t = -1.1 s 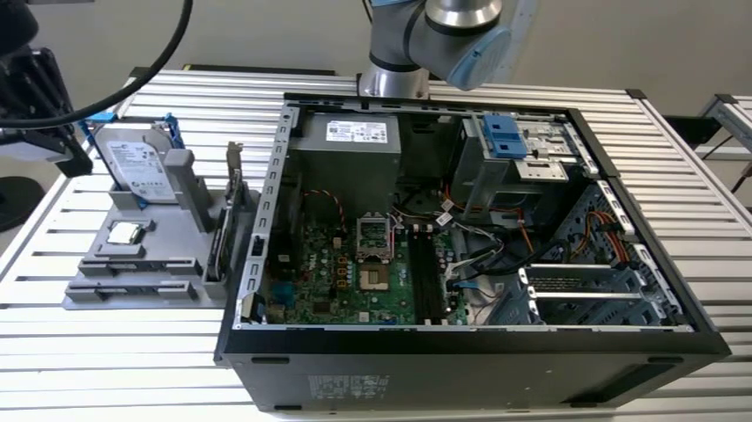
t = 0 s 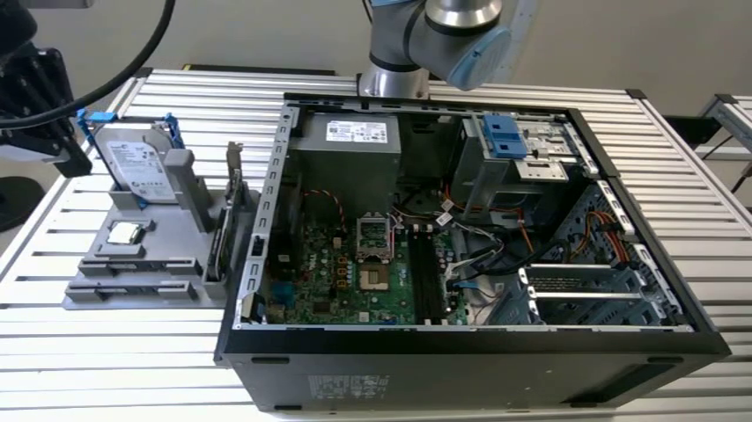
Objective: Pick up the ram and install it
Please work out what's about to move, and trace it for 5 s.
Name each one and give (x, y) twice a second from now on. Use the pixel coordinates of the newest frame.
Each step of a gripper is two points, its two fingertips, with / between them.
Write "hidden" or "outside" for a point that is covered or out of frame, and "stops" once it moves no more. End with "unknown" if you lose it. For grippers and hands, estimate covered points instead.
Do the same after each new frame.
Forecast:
gripper: (80, 170)/(80, 170) (79, 171)/(79, 171) (79, 171)/(79, 171) (79, 171)/(79, 171) (78, 171)/(78, 171) (78, 172)/(78, 172) (78, 172)/(78, 172) (78, 172)/(78, 172) (77, 172)/(77, 172) (41, 195)/(94, 133) (40, 195)/(95, 133)

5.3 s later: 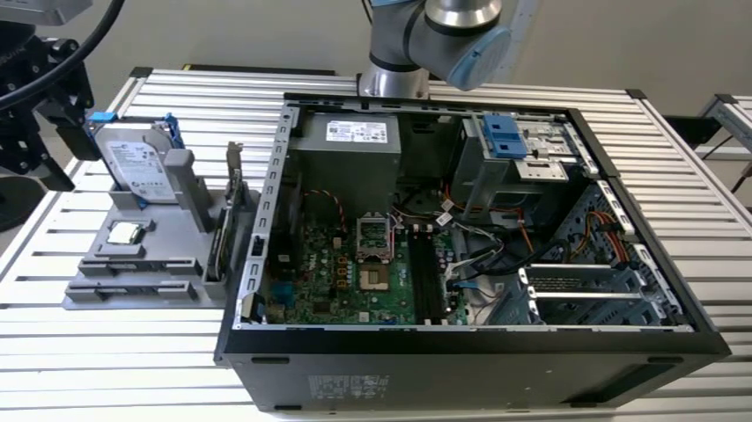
gripper: (40, 195)/(95, 133) (40, 196)/(95, 133) (38, 198)/(94, 136) (40, 201)/(95, 139) (42, 205)/(96, 142) (43, 210)/(96, 146) (45, 213)/(98, 149) (47, 216)/(99, 152) (50, 219)/(101, 155) (52, 222)/(102, 158) (54, 225)/(104, 161)

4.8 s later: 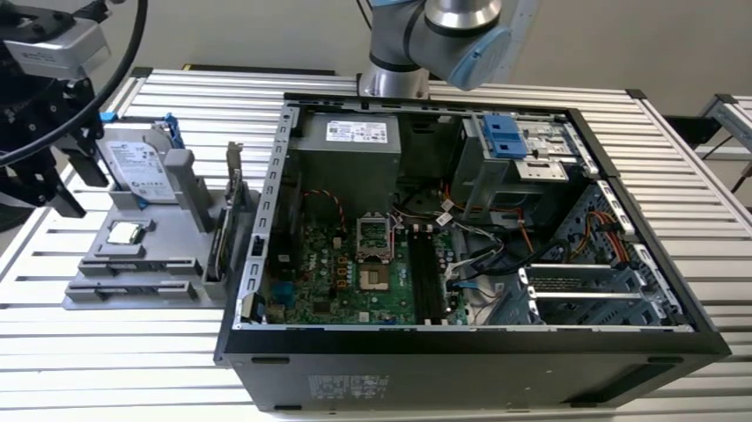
gripper: (53, 223)/(103, 160) (55, 226)/(104, 163) (57, 230)/(106, 166) (59, 233)/(107, 170) (60, 237)/(107, 173) (61, 240)/(107, 176) (63, 243)/(108, 179) (64, 245)/(109, 181) (66, 246)/(110, 183) (69, 249)/(111, 185) (72, 252)/(112, 188)

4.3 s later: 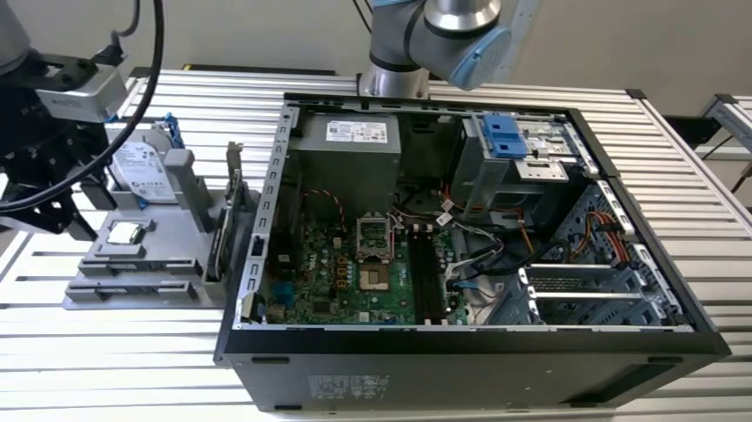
gripper: (68, 248)/(110, 184) (70, 251)/(111, 187) (73, 254)/(113, 190) (76, 257)/(114, 193) (78, 259)/(115, 196) (81, 262)/(116, 198) (83, 264)/(117, 200) (85, 266)/(118, 203) (87, 268)/(120, 205) stops

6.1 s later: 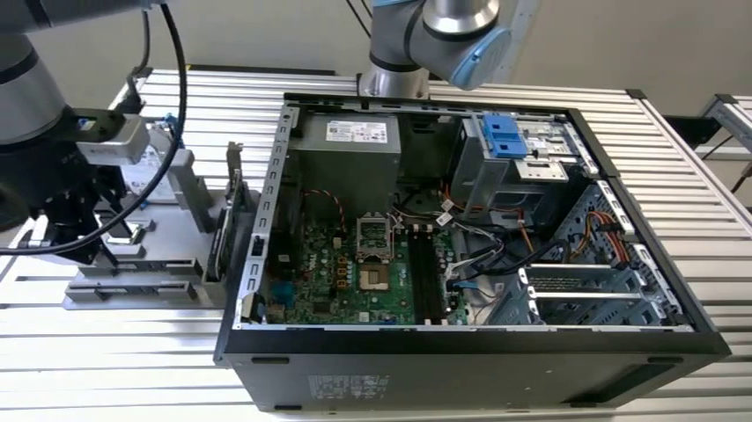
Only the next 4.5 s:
gripper: (94, 277)/(124, 214) (96, 280)/(124, 217) (96, 280)/(124, 217) (97, 281)/(125, 219) (99, 286)/(127, 223) (101, 291)/(129, 228) (104, 296)/(131, 233) (107, 300)/(133, 237) (109, 303)/(135, 241) (111, 306)/(137, 243)

